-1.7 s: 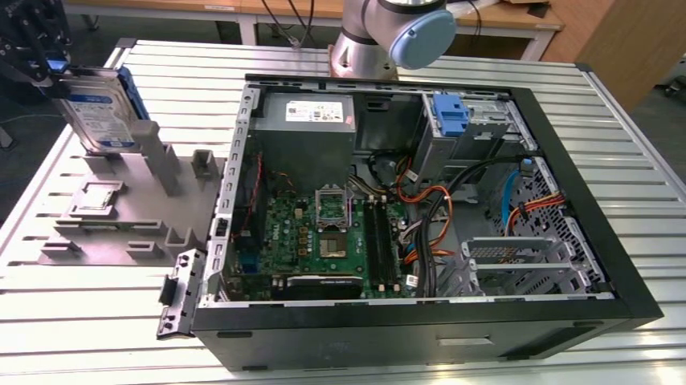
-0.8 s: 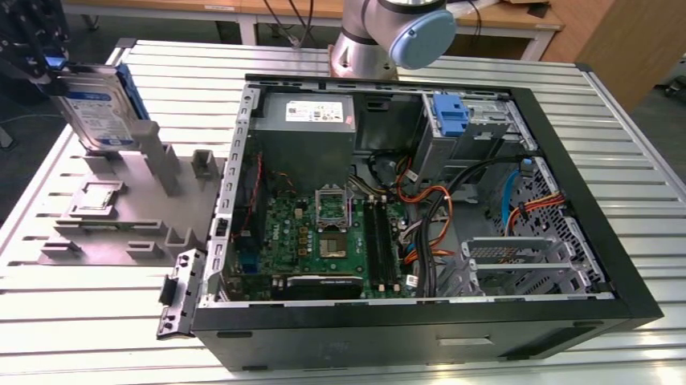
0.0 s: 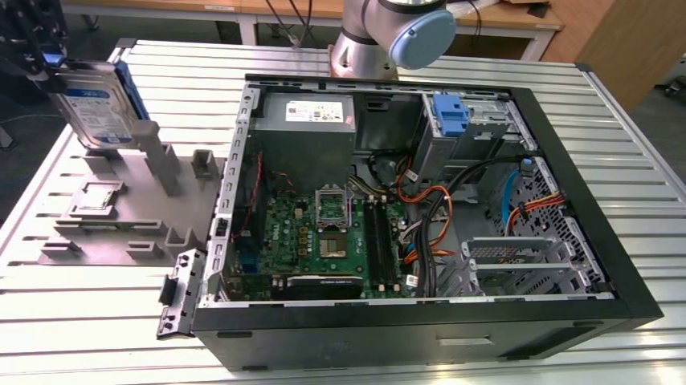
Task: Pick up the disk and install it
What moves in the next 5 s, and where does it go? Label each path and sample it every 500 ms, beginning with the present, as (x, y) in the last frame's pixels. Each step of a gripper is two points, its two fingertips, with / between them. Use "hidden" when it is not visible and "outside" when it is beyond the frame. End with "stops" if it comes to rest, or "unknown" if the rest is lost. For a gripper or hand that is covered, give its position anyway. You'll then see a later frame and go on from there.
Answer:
hard disk in blue caddy: (100, 105) (99, 104) (99, 104) (99, 103) (98, 102) (96, 99) (95, 97) (94, 95) stops
gripper: (68, 82)/(59, 95) (67, 80)/(57, 93) (66, 79)/(57, 93) (66, 79)/(57, 92) (66, 79)/(56, 92) (64, 75)/(54, 88) (62, 72)/(52, 86) (60, 70)/(50, 83) stops

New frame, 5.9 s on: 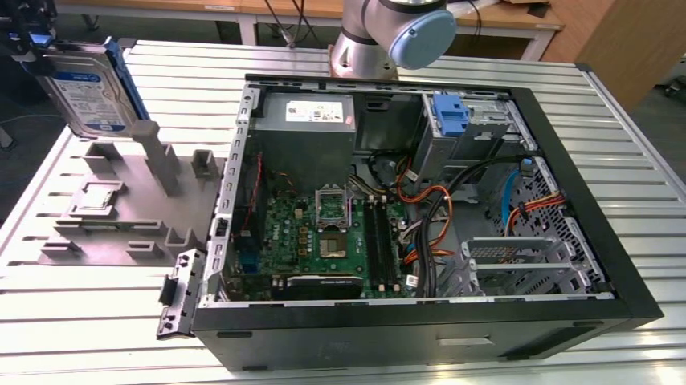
hard disk in blue caddy: (91, 90) (90, 88) (89, 85) (88, 83) (88, 83) (87, 82) (85, 79) (83, 76) (82, 72) (80, 70) (78, 67)
gripper: (57, 65)/(47, 78) (55, 62)/(45, 75) (54, 60)/(43, 73) (53, 58)/(42, 71) (52, 58)/(42, 71) (52, 57)/(41, 70) (50, 54)/(40, 67) (48, 51)/(37, 64) (46, 47)/(35, 60) (44, 43)/(32, 56) (42, 40)/(30, 54)

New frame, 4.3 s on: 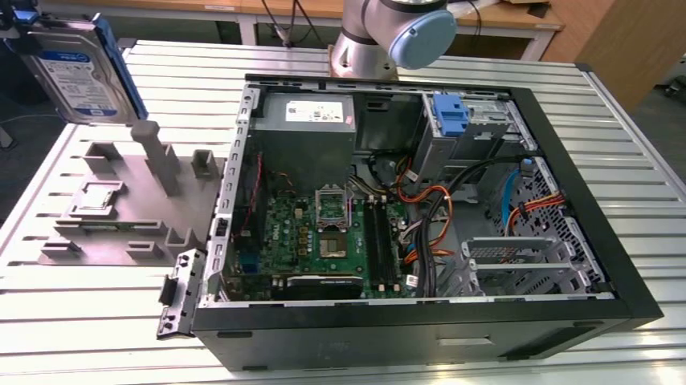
gripper: (44, 45)/(33, 58) (42, 41)/(31, 55) (41, 40)/(30, 53) (41, 39)/(29, 52) (40, 38)/(28, 51) (39, 36)/(28, 50) (38, 35)/(27, 48) stops

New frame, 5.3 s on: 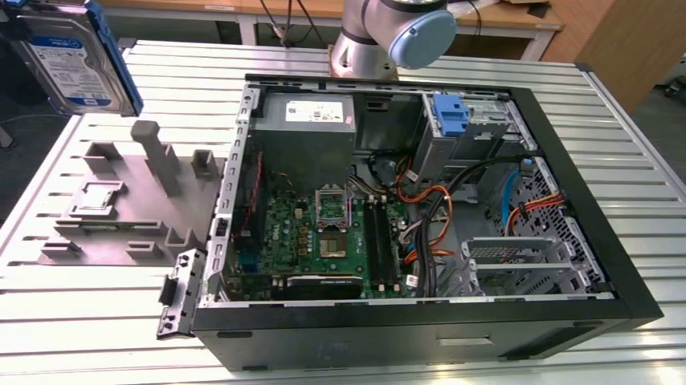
gripper: (35, 30)/(23, 43) (34, 29)/(22, 42) (34, 28)/(22, 41) (33, 27)/(21, 40) (32, 25)/(19, 38) (31, 24)/(19, 36) (30, 22)/(18, 35) (30, 22)/(17, 35) (29, 21)/(17, 34) stops

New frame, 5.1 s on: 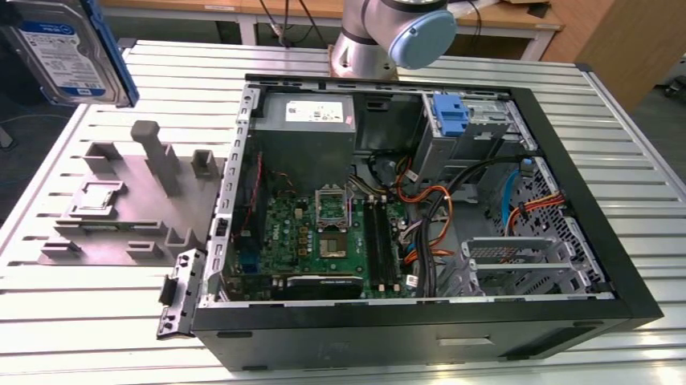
hard disk in blue caddy: (65, 47) (64, 45) (63, 43) (62, 42) (61, 40) stops
gripper: (26, 16)/(14, 29) (25, 15)/(12, 27) (24, 12)/(11, 25) (22, 10)/(9, 22) (21, 7)/(7, 20) (19, 5)/(6, 18) stops

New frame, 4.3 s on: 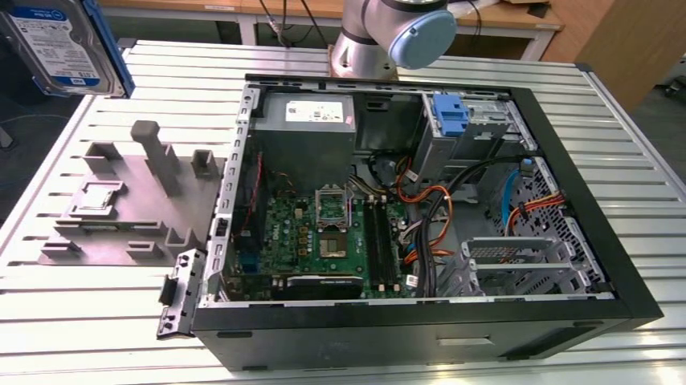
hard disk in blue caddy: (58, 35) (58, 35) (58, 35) (57, 34) (53, 27) (47, 20) (44, 15) (40, 11) (37, 7) (33, 3) (32, 2)
gripper: (17, 2)/(4, 14) (17, 2)/(4, 14) (17, 2)/(4, 14) (17, 2)/(3, 14) outside outside outside outside outside stops

